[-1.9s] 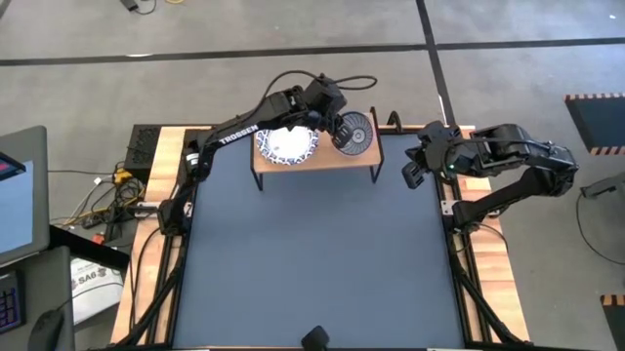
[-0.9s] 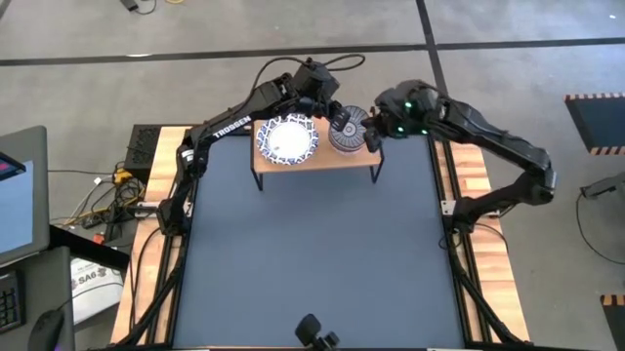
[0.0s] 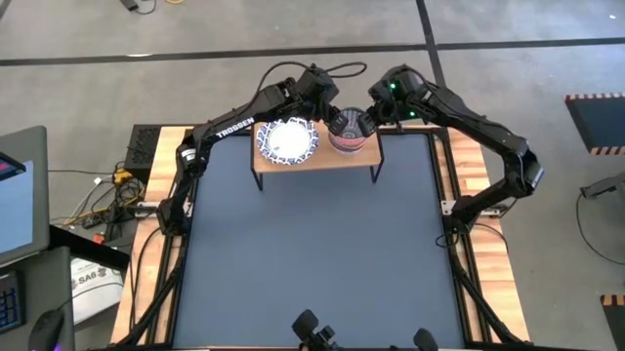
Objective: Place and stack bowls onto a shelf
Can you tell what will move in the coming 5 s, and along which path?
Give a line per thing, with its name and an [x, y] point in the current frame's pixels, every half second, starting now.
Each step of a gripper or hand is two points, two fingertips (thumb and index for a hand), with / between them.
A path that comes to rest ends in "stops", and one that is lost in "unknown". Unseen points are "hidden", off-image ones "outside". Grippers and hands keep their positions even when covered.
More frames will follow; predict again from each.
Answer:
robot's left gripper: [332, 107]/[338, 112] [336, 95]/[343, 101] [340, 100]/[344, 108] [342, 131]/[344, 139] [287, 162]/[286, 165] [268, 202]/[268, 202] [261, 204]/[261, 204] [262, 205]/[262, 205] [253, 205]/[253, 205] [244, 209]/[244, 209] [246, 212]/[246, 212]
robot's right gripper: [358, 117]/[359, 117] [368, 110]/[369, 109] [384, 136]/[384, 135] [398, 175]/[398, 174] [388, 186]/[388, 186] [379, 207]/[379, 207] [397, 204]/[397, 204] [396, 201]/[396, 201] [402, 212]/[402, 212] stops

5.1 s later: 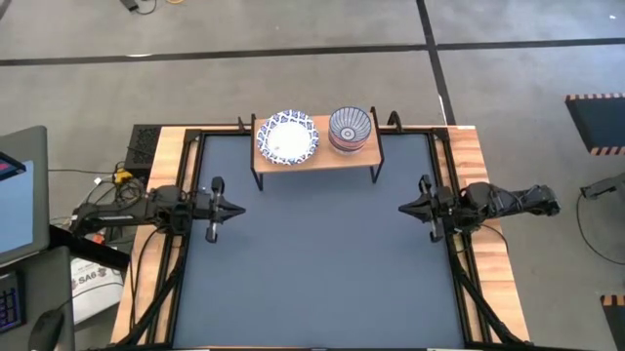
black computer mouse: [46, 331] [46, 331] [46, 331] [46, 331] [46, 331] [47, 331] [48, 331] [46, 331] [39, 336] [35, 340] [37, 341]
human hand: outside outside outside outside outside outside [25, 343]/[50, 315] [20, 347]/[41, 316] [12, 349]/[30, 326] [9, 349]/[27, 332] [11, 349]/[30, 332]

